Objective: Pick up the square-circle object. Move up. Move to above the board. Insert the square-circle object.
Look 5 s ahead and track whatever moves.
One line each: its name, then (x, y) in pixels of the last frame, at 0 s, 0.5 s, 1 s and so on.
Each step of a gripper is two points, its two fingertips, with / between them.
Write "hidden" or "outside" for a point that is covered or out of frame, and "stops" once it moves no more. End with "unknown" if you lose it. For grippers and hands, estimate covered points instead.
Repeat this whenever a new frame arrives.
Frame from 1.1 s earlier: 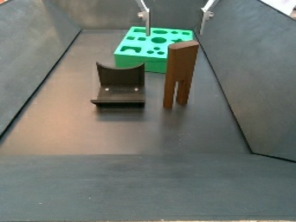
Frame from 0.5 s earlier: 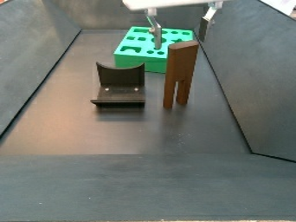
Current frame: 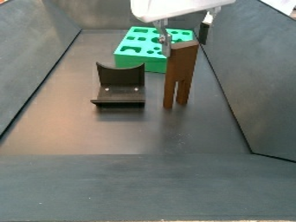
brown two-pronged peg: (180, 71) (180, 71) (184, 69) (182, 68) (183, 65) (187, 45) (198, 22) (208, 0) (215, 0) hidden hidden
gripper: (168, 54)/(200, 44) (167, 66)/(199, 56) (176, 66)/(190, 62) (174, 64)/(188, 60) (174, 64)/(188, 60) (177, 42)/(193, 38) (189, 12)/(208, 9) outside outside outside outside

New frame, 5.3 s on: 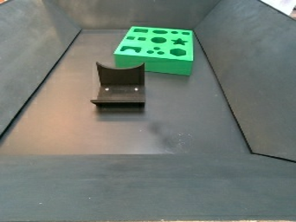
brown two-pronged peg: hidden hidden (174, 0) (181, 0) (183, 5) (183, 7) (184, 8) (183, 8) (186, 10) (187, 13) (186, 16)
gripper: outside outside outside outside outside outside outside outside (181, 1)/(192, 2) (181, 8)/(192, 9) (180, 13)/(191, 14)

